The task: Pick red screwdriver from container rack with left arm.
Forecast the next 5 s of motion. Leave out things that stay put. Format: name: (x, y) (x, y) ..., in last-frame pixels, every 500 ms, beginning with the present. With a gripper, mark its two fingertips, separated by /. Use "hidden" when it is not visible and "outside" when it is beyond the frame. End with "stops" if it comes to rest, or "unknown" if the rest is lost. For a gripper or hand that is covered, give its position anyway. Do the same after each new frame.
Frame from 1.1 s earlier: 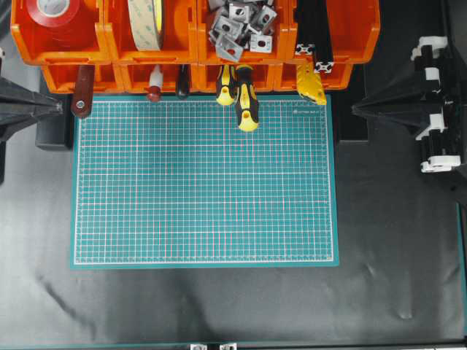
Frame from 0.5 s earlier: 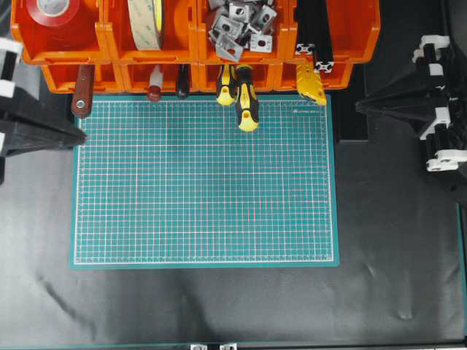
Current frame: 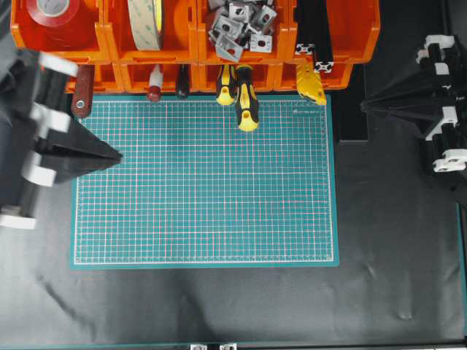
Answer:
red and white screwdriver: (158, 67) (158, 67) (158, 67) (158, 67) (158, 67) (158, 67) (158, 67) (158, 67) (158, 71) (159, 75) (159, 83)
robot's left gripper: (120, 151)/(118, 157) (125, 155)/(125, 160) (146, 147)/(146, 151) (151, 126)/(151, 130) (161, 116)/(161, 121) (159, 91)/(159, 138) (157, 77)/(157, 121) (158, 69)/(158, 114) (163, 86)/(162, 105) (161, 93)/(160, 112) (160, 101)/(160, 118)
robot's right gripper: (370, 110)/(369, 102) (374, 111)/(373, 103) (379, 132)/(378, 124) (379, 139)/(377, 131) (381, 138)/(380, 130) (385, 140)/(383, 132) (388, 141)/(386, 133) (389, 140)/(388, 132) (390, 144)/(389, 136) (392, 144)/(390, 136) (398, 142)/(396, 134)

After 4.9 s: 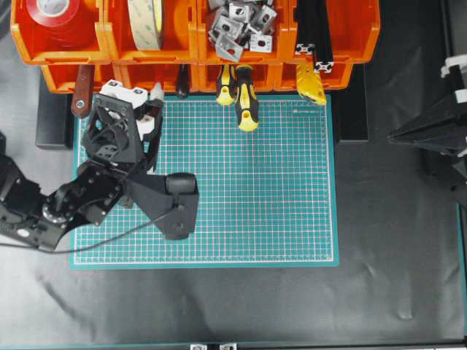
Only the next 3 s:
red and white screwdriver: (159, 78) (160, 103) (159, 157) (180, 201) (205, 201) (211, 189) (216, 177)
robot's left gripper: (162, 102)/(161, 120) (160, 116)/(161, 135) (141, 204)/(140, 221) (164, 247)/(158, 259) (192, 229)/(184, 241) (200, 188)/(192, 201) (213, 182)/(193, 212)
robot's right gripper: (396, 142)/(394, 134) (402, 140)/(400, 132) (413, 135)/(411, 126) (418, 133)/(416, 124) (434, 124)/(431, 115) stops

